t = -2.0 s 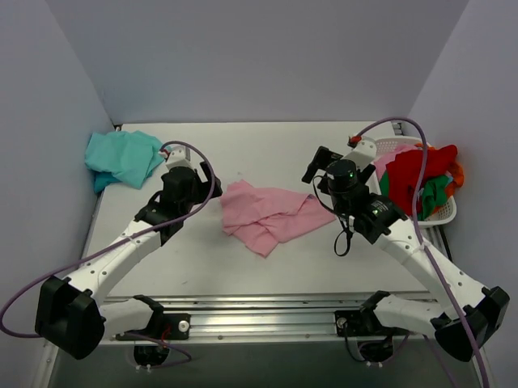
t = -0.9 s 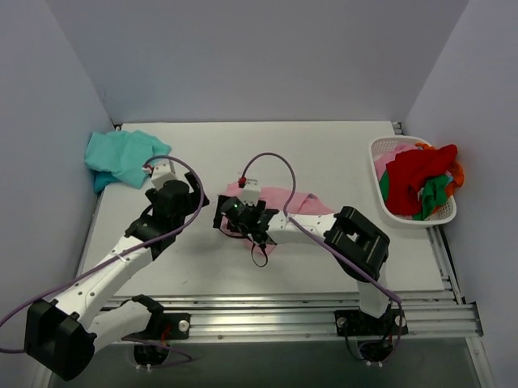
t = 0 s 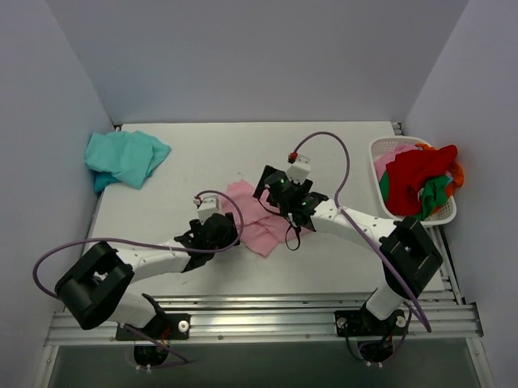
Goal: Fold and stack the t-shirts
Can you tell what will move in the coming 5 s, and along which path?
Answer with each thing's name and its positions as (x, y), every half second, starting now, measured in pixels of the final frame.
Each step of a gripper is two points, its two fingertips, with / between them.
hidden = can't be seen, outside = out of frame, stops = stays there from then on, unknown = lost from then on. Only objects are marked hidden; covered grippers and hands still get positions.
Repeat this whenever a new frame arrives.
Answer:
pink t-shirt: (269, 214) (268, 214) (265, 215) (261, 216) (260, 217) (260, 216) (261, 216) (261, 212) (257, 209) stops
robot's left gripper: (213, 237)/(235, 233) (223, 230)/(233, 228) (224, 228)/(224, 228) (219, 231)/(219, 231) stops
robot's right gripper: (260, 186)/(288, 196) (266, 189)/(293, 199) (261, 191)/(288, 200) (219, 209)/(246, 215) (218, 210)/(244, 217) (219, 211)/(242, 223) (225, 222)/(248, 235) (228, 214)/(250, 225) (233, 211)/(247, 218) (226, 208)/(235, 213) (230, 214)/(231, 215)

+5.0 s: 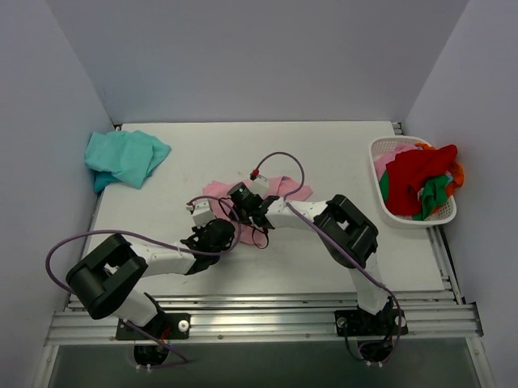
pink t-shirt: (254, 206) (253, 213) (277, 207) (272, 213) (267, 220) (269, 200) (254, 177) stops
robot's left gripper: (218, 232)/(218, 232) (212, 220)/(212, 220) (206, 179)/(206, 179) (137, 143)/(137, 143) (183, 129)/(183, 129) (186, 130)/(197, 127) (167, 98)/(188, 90) (182, 194)/(204, 184) (179, 226)/(200, 213) (178, 234)/(198, 219) (173, 224)/(190, 206)
robot's right gripper: (231, 214)/(232, 215) (250, 183)/(252, 183) (299, 161)/(300, 162) (424, 116)/(425, 117) (343, 108)/(345, 109) (322, 121)/(343, 135) (340, 63)/(365, 84) (323, 176)/(347, 192) (321, 216)/(341, 235) (301, 227)/(319, 244) (303, 232)/(310, 238)

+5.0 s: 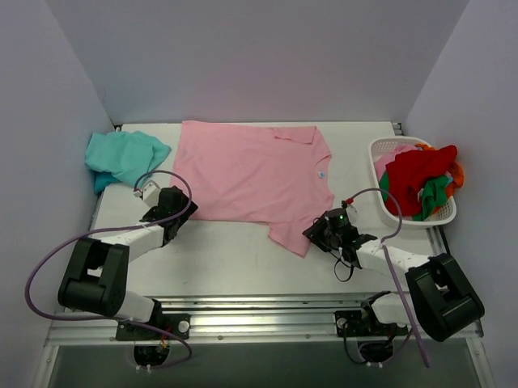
pink t-shirt: (254, 177) (254, 177) (258, 179) (273, 200) (287, 228) (266, 246) (257, 245) (249, 210) stops
robot's left gripper: (173, 223)/(190, 205) (172, 221)/(186, 205) (179, 213)/(179, 213) (162, 178)/(162, 178) (124, 162)/(124, 162) (163, 162)/(163, 162) (194, 174)/(203, 168) (169, 126)/(186, 112) (181, 160)/(198, 147) (184, 164)/(202, 152) (183, 163)/(201, 151)
robot's right gripper: (303, 233)/(309, 238) (306, 237)/(308, 238) (322, 226)/(323, 227) (380, 187)/(381, 188) (451, 177)/(452, 178) (374, 163)/(375, 164) (305, 162)/(319, 172) (308, 95)/(328, 110) (287, 133)/(304, 145) (282, 148)/(298, 160) (291, 147)/(305, 159)

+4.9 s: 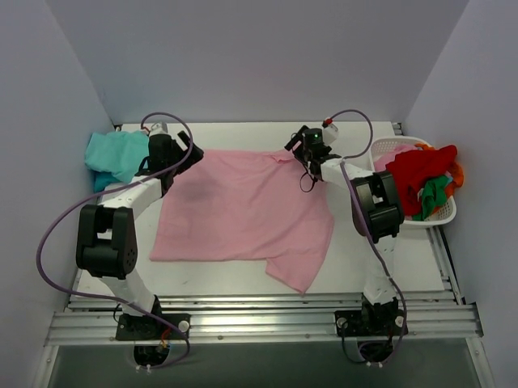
robot's left gripper: (183, 163)/(201, 151) (183, 163)/(201, 151) (183, 166)/(202, 154) (184, 169)/(203, 158) (184, 170)/(203, 158) (185, 168)/(203, 157) (186, 166)/(205, 155) (188, 166)/(207, 156) (172, 165)/(193, 152) (180, 231)/(203, 219) (180, 246)/(202, 233)
robot's right gripper: (289, 144)/(304, 156) (292, 147)/(306, 158) (295, 150)/(300, 154) (298, 150)/(300, 152) (300, 150)/(301, 151) (295, 137)/(296, 137) (282, 118)/(293, 132) (291, 119)/(299, 133) (337, 109)/(352, 126) (337, 212)/(359, 231) (320, 259)/(344, 275)

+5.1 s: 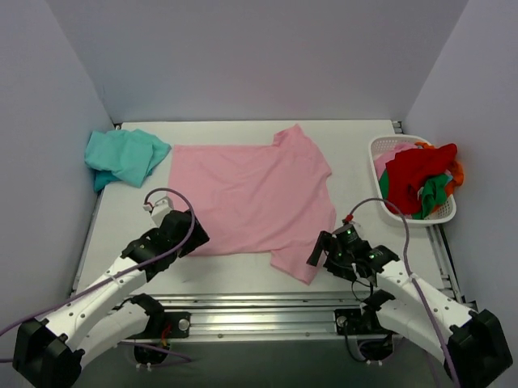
pink t-shirt: (253, 203) (253, 203) (253, 203) (254, 204) (255, 205) (255, 205) (255, 205) (255, 205) (257, 204) (258, 199) (256, 191)
robot's left gripper: (182, 248)/(205, 235) (181, 246)/(204, 233) (179, 245)/(202, 231) (177, 262)/(199, 248) (177, 273)/(198, 261) (180, 263)/(198, 249) (178, 268)/(196, 255) (184, 263)/(194, 255) (188, 257)/(188, 257) (188, 231)/(188, 231) (194, 211)/(194, 211)
robot's right gripper: (308, 263)/(333, 274) (299, 266)/(320, 274) (301, 270)/(302, 270) (312, 265)/(314, 265) (312, 260)/(314, 261) (311, 260)/(313, 260) (311, 259)/(313, 260) (311, 259)/(313, 260) (314, 258)/(315, 259) (315, 240)/(317, 241) (310, 209)/(311, 210)

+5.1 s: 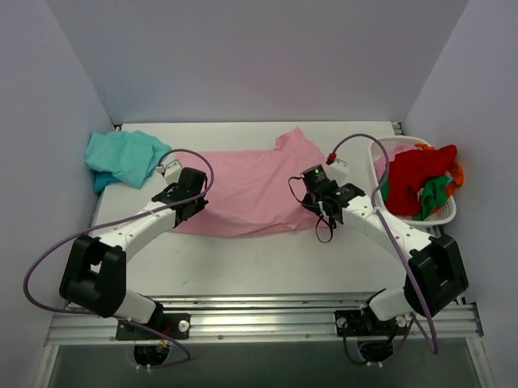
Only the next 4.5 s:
pink t-shirt: (255, 189) (255, 186) (254, 177) (253, 168) (249, 167) stops
robot's left gripper: (197, 204)/(197, 204) (197, 196)/(197, 196) (196, 196)/(199, 193) (197, 194)/(206, 188) (198, 196)/(206, 191) (198, 200)/(206, 194) (199, 199)/(208, 193) (209, 202)/(218, 198) stops
robot's right gripper: (308, 203)/(310, 203) (310, 197)/(311, 198) (312, 183)/(313, 184) (303, 165)/(304, 166) (296, 123)/(289, 142) (307, 126)/(296, 147) (339, 130)/(339, 154) (309, 161)/(321, 182) (302, 151)/(314, 171) (301, 154)/(312, 174)

